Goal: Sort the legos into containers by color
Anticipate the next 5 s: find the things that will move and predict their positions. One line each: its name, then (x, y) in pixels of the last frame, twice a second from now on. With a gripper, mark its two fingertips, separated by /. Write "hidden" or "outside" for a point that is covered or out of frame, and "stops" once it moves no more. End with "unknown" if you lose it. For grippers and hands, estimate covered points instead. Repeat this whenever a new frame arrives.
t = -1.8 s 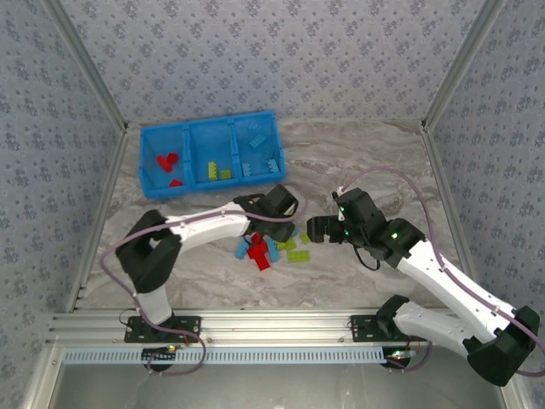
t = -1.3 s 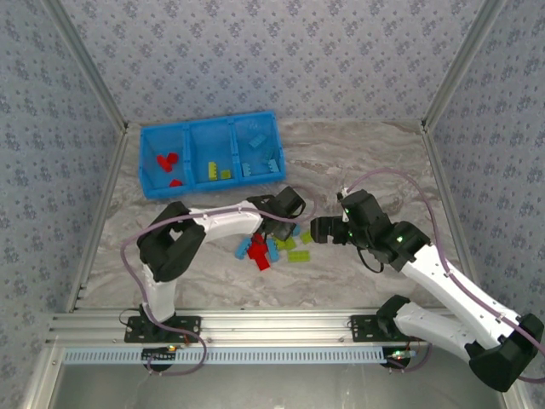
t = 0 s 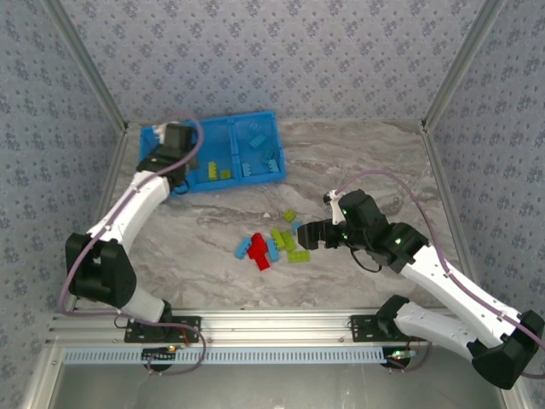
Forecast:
small green lego brick: (290, 215) (290, 215) (290, 215) hidden hidden hidden hidden hidden hidden (213, 177) (213, 177)
robot's left gripper: (175, 158)/(183, 155) (155, 160)/(168, 155) (170, 155)/(184, 149) (232, 211)/(244, 229) (231, 239)/(237, 274) (229, 236)/(235, 272) (193, 199)/(220, 223) (174, 192)/(207, 210) (173, 191)/(206, 209) (218, 202)/(239, 228) (252, 238)/(267, 258)
robot's right gripper: (300, 232)/(328, 226) (303, 231)/(332, 226) (309, 227)/(340, 224) (289, 225)/(316, 219) (281, 217)/(297, 211) (283, 210)/(291, 207) (219, 162)/(227, 157) (205, 170)/(215, 164) (212, 173)/(223, 164) (286, 211)/(303, 196) (318, 249)/(343, 236)

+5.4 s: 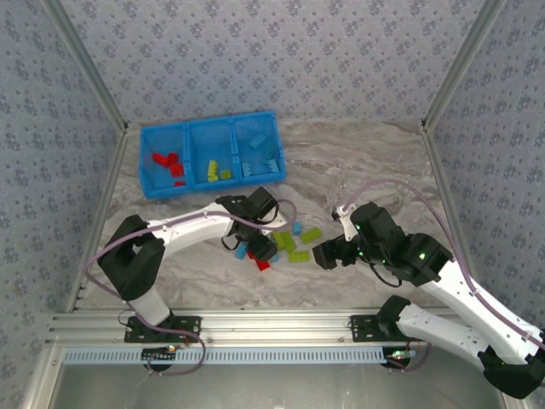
large red lego piece: (257, 246) (255, 247) (221, 175) (213, 173) hidden (159, 178) (164, 179) stops
robot's left gripper: (257, 240)/(269, 254) (258, 241)/(263, 247) (216, 177)/(225, 180) (163, 163)/(172, 161) (153, 157)/(166, 151) (179, 146)/(196, 144) (204, 223)/(219, 244) (198, 237)/(214, 271) (207, 244)/(217, 282) (204, 210)/(229, 236) (187, 204)/(217, 218)
robot's right gripper: (316, 250)/(343, 237) (316, 249)/(343, 237) (301, 240)/(326, 227) (283, 227)/(310, 217) (289, 224)/(317, 215) (283, 231)/(311, 225) (228, 243)/(256, 239) (228, 249)/(247, 247) (245, 240)/(250, 239) (259, 174)/(265, 173) (248, 147)/(259, 145)

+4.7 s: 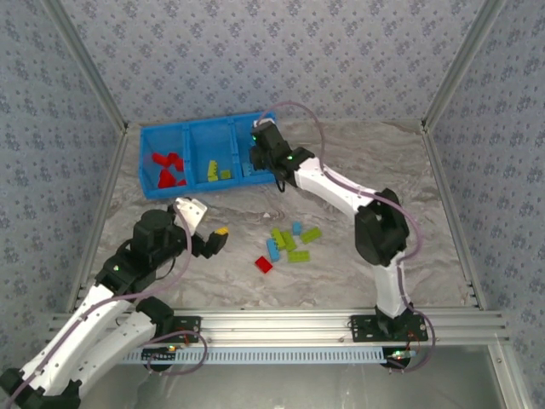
square red lego brick: (264, 264) (264, 264) (264, 264) hidden hidden hidden (182, 161) (177, 168) hidden (183, 174) (183, 174)
robot's left gripper: (197, 208)/(224, 227) (188, 205)/(218, 218) (222, 222)/(246, 230) (248, 255)/(273, 271) (260, 261)/(274, 271) (252, 242)/(264, 248) (170, 169)/(183, 166) (155, 159)/(174, 151) (215, 167)/(236, 176) (233, 245)/(238, 277) (235, 254)/(237, 286)
robot's right gripper: (258, 152)/(263, 151) (247, 145)/(261, 141) (281, 152)/(301, 146) (301, 239)/(329, 228) (309, 242)/(340, 234) (309, 242)/(340, 234) (302, 239)/(332, 232) (301, 241)/(332, 233) (296, 244)/(327, 237) (279, 242)/(295, 240) (272, 233)/(282, 232)

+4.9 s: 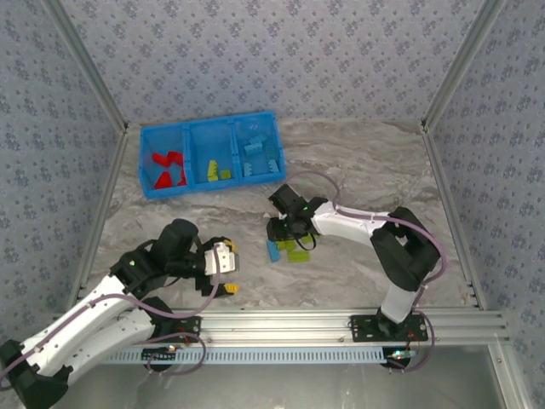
long green lego brick: (278, 239) (275, 235) hidden hidden (206, 169) (206, 169) (206, 169) (206, 169) (206, 169) (206, 169) hidden
robot's left gripper: (236, 253)/(238, 285) (235, 254)/(237, 286) (218, 230)/(231, 264) (195, 213)/(217, 241) (186, 209)/(211, 235) (183, 203)/(213, 216) (235, 242)/(264, 244) (254, 248)/(280, 242) (264, 251)/(273, 248) (266, 207)/(271, 205) (252, 156)/(257, 155)
robot's right gripper: (273, 234)/(283, 233) (270, 228)/(277, 227) (256, 192)/(262, 191) (214, 153)/(220, 151) (203, 159)/(214, 153) (224, 156)/(238, 147) (290, 214)/(313, 200) (307, 237)/(334, 225) (309, 239)/(338, 228) (303, 239)/(331, 229) (302, 241)/(330, 231)

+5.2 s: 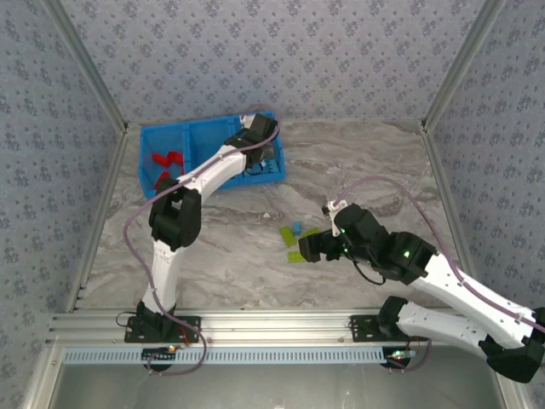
small blue lego brick: (296, 228) (296, 228) hidden hidden hidden hidden hidden hidden (244, 155) stops
robot's left gripper: (254, 148)/(264, 146) (244, 158)/(256, 156) (238, 219)/(254, 230) (226, 237)/(243, 247) (214, 233)/(241, 245) (196, 231)/(227, 234) (201, 237)/(233, 236) (227, 240)/(257, 232) (266, 234)/(294, 225) (277, 239)/(292, 234) (274, 240)/(283, 238)
robot's right gripper: (303, 241)/(331, 232) (306, 238)/(336, 233) (295, 235)/(316, 234) (292, 227)/(301, 227) (281, 208)/(288, 208) (250, 159)/(256, 158) (244, 149)/(257, 147) (271, 168)/(292, 163) (320, 233)/(348, 226) (338, 233)/(368, 230) (339, 232)/(370, 229)

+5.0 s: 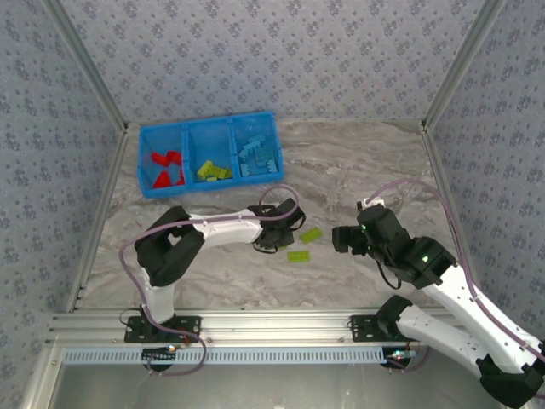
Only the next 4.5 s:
long green lego brick: (311, 235) (311, 235) (311, 235) (311, 235) (311, 235) (311, 235) (314, 239) hidden (229, 166) (223, 170)
robot's left gripper: (274, 240)/(283, 238) (250, 210)/(257, 209) (201, 153)/(209, 149) (200, 151)/(217, 143) (237, 199)/(252, 212) (246, 248)/(248, 285) (242, 253)/(242, 290) (234, 242)/(239, 279) (188, 205)/(216, 232) (182, 199)/(211, 222)
robot's right gripper: (339, 232)/(370, 229) (317, 240)/(346, 234) (308, 242)/(336, 233) (316, 240)/(346, 235) (315, 232)/(346, 238) (302, 223)/(326, 235) (309, 233)/(321, 238) (300, 217)/(308, 219) (229, 179)/(236, 176) (210, 156)/(223, 150)

